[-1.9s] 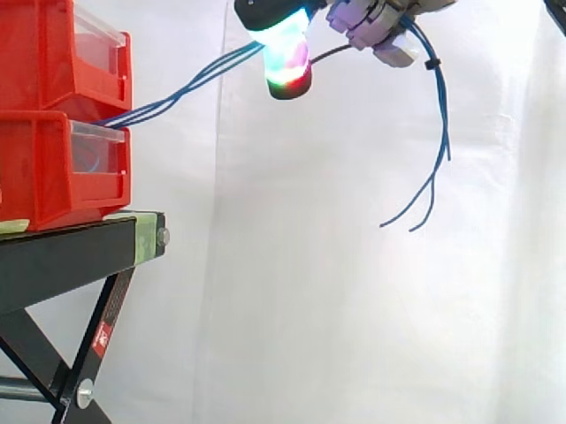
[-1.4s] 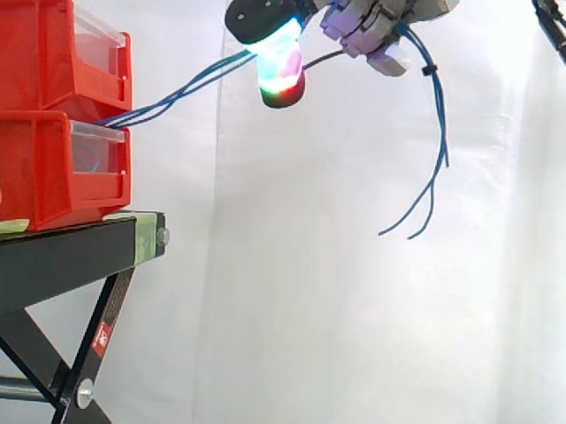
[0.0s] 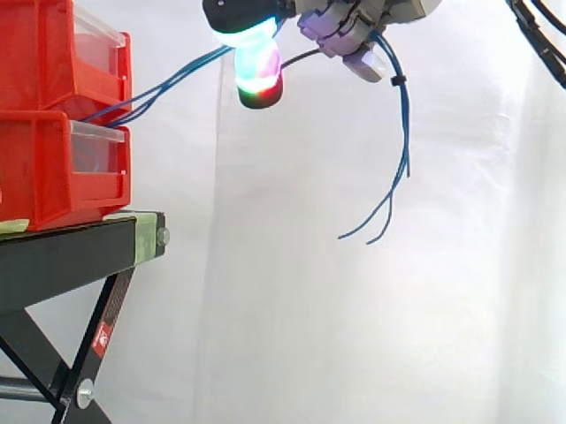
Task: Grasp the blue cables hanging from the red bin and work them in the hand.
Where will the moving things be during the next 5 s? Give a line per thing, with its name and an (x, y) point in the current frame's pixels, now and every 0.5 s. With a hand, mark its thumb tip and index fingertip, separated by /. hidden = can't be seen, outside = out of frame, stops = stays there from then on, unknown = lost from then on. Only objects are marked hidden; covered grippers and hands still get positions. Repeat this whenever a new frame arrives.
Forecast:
blue cable bundle: (296, 95) (296, 95) (293, 76) (293, 72) (290, 73) (287, 73) (285, 72) (293, 85) (294, 128) stops
five-fingered robot hand: (260, 100)/(225, 30) (263, 98)/(227, 21) (252, 79)/(221, 9) (246, 72)/(212, 9) (244, 76)/(205, 12) (237, 79)/(203, 12) (229, 79)/(202, 11) (236, 99)/(207, 27) (233, 148)/(208, 75) stops

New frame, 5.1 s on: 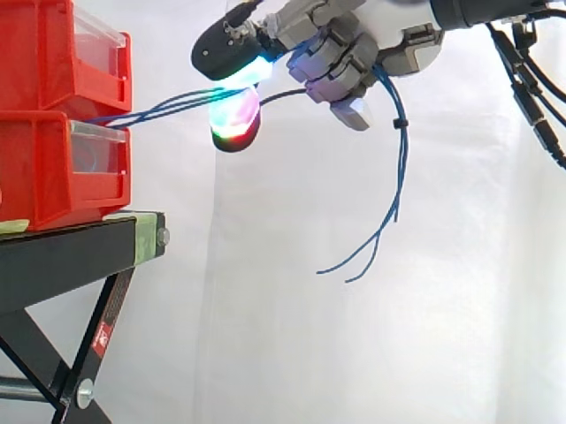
blue cable bundle: (292, 128) (294, 129) (295, 128) (290, 117) (284, 106) (285, 107) (286, 108) (287, 112) (284, 114) (278, 111) (275, 107)
five-fingered robot hand: (233, 143)/(207, 72) (235, 147)/(207, 76) (237, 145)/(206, 75) (231, 129)/(204, 61) (225, 114)/(202, 46) (217, 115)/(205, 55) (210, 116)/(209, 65) (210, 120)/(209, 64) (215, 120)/(207, 55) (218, 114)/(206, 42) (221, 108)/(204, 34)

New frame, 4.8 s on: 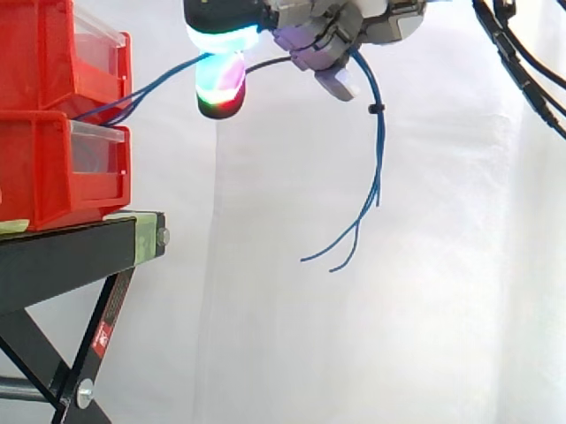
five-fingered robot hand: (219, 110)/(205, 34) (222, 107)/(202, 34) (225, 104)/(198, 33) (229, 102)/(203, 20) (231, 102)/(200, 23) (222, 105)/(201, 21) (221, 104)/(203, 15) (222, 106)/(201, 24) (222, 109)/(201, 29) (225, 109)/(199, 34) (228, 114)/(199, 40)

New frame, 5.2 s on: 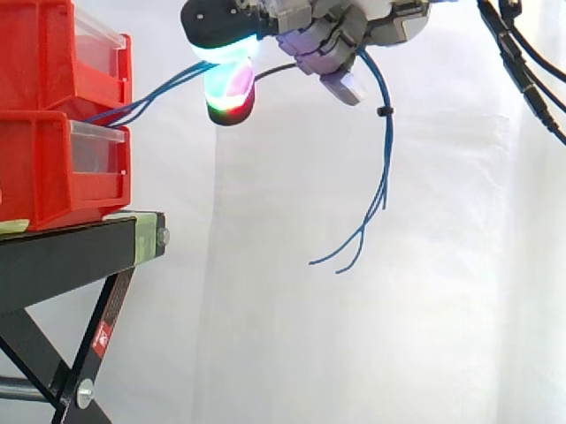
blue cable bundle: (282, 110) (282, 117) (275, 106) (283, 100) (283, 100) (278, 96) (271, 87) (276, 91) (290, 101) (302, 104) (301, 102)
five-fingered robot hand: (229, 117)/(200, 42) (233, 125)/(204, 49) (219, 106)/(194, 31) (215, 102)/(189, 37) (213, 104)/(190, 44) (208, 96)/(189, 40) (198, 75)/(190, 23) (201, 73)/(200, 25) (215, 94)/(210, 45) (228, 111)/(220, 63) (227, 112)/(216, 63)

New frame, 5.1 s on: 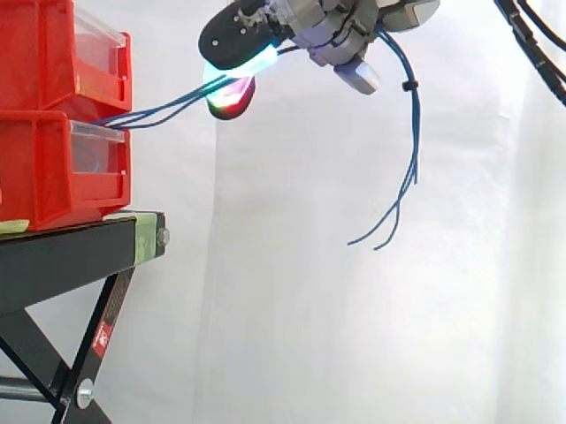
blue cable bundle: (301, 102) (300, 102) (291, 108) (283, 105) (281, 101) (282, 96) (282, 92) (279, 85) (278, 80) (274, 76) (269, 69)
five-fingered robot hand: (226, 111)/(214, 62) (227, 114)/(215, 65) (238, 113)/(211, 57) (235, 105)/(205, 45) (232, 99)/(202, 38) (229, 94)/(199, 34) (225, 89)/(197, 29) (220, 84)/(192, 31) (216, 81)/(191, 34) (212, 75)/(190, 28) (205, 64)/(186, 15)

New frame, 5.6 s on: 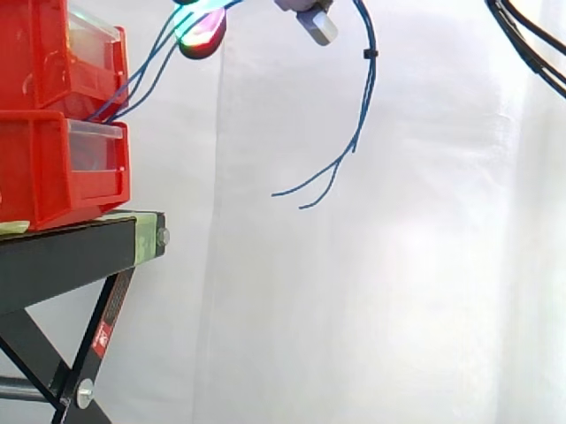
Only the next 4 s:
blue cable bundle: (262, 62) (272, 70) (277, 73) (275, 71) (268, 57) (262, 48) (258, 46) (252, 42) (250, 42)
five-fingered robot hand: (196, 50)/(181, 0) (205, 58)/(193, 1) (209, 61)/(199, 1) (206, 60)/(197, 0) (200, 40)/(190, 0) (189, 25)/(180, 0) (181, 19)/(172, 0) (173, 8)/(165, 0) (170, 3)/(162, 0)

